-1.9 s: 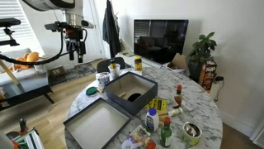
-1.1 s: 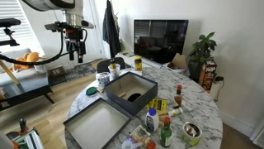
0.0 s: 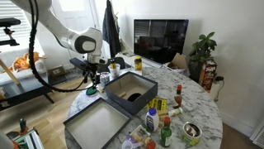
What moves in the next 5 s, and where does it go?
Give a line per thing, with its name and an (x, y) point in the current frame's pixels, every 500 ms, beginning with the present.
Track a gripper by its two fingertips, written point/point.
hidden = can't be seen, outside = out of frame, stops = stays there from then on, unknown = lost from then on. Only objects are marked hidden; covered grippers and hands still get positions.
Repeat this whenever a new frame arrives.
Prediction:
grey box lid: (97, 124) (97, 124) (97, 124) (97, 124) (97, 124) (96, 124) (93, 125) stops
gripper: (94, 89)/(86, 83) (95, 101)/(87, 96) (96, 102)/(87, 97) (99, 106)/(92, 100) (99, 107)/(94, 99) (96, 107)/(94, 104) (94, 106)/(93, 106) (91, 107)/(89, 105) (96, 107)/(94, 100) (102, 109)/(101, 99) (104, 110)/(105, 101)

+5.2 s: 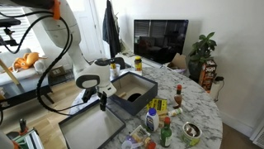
grey box lid: (92, 126) (97, 127) (103, 127) (101, 123) (96, 118) (96, 115) (104, 105) (107, 90) (110, 75) (113, 61) (119, 58)
gripper: (104, 110)/(105, 103) (106, 109)/(106, 107) (107, 108)/(107, 107) (102, 99)/(103, 99) (94, 92)/(94, 92) (93, 91)/(94, 91) (98, 81)/(98, 80) (101, 54)/(101, 54) (100, 46)/(100, 46) (102, 37)/(102, 37) (109, 37)/(109, 36)

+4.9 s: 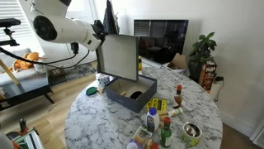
grey box lid: (118, 58) (121, 58) (122, 59) (128, 58) (140, 58) (141, 59) (143, 60) (145, 60) (143, 60) stops
gripper: (107, 36)/(107, 35) (110, 38)/(110, 37) (111, 38)/(111, 37) (118, 38)/(118, 38) (130, 40)/(130, 39) (132, 42)/(132, 41) (133, 42)/(133, 41) (135, 41)/(135, 41) (133, 41)/(133, 41) stops

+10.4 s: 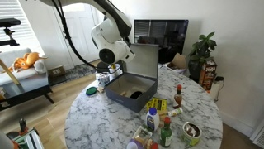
grey box lid: (140, 60) (138, 61) (136, 65) (132, 76) (132, 78) (135, 80) (136, 83) (137, 84) (137, 84) (138, 82) (140, 75)
open grey box: (132, 91) (132, 91) (132, 91) (138, 93) stops
flat yellow packet: (157, 104) (157, 104) (157, 105) (162, 106) stops
gripper: (129, 44)/(129, 44) (127, 46)/(127, 46) (124, 50)/(124, 49) (120, 61)/(120, 61) (120, 68)/(120, 63) (119, 77)/(121, 65) (118, 80)/(121, 67) (117, 86)/(120, 73) (118, 90)/(119, 78) (125, 85)/(125, 79) (132, 66)/(132, 66)

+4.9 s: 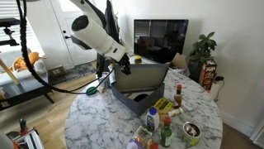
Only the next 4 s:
grey box lid: (140, 78) (142, 56) (141, 45) (142, 48) (142, 52) (141, 56) (139, 60) (139, 64) (141, 66)
gripper: (131, 69)/(131, 69) (134, 43)/(134, 43) (132, 31)/(132, 31) (132, 36)/(132, 36) (132, 37)/(132, 37) (129, 42)/(129, 42) (129, 45)/(129, 45) (129, 49)/(129, 49) (131, 52)/(131, 52)

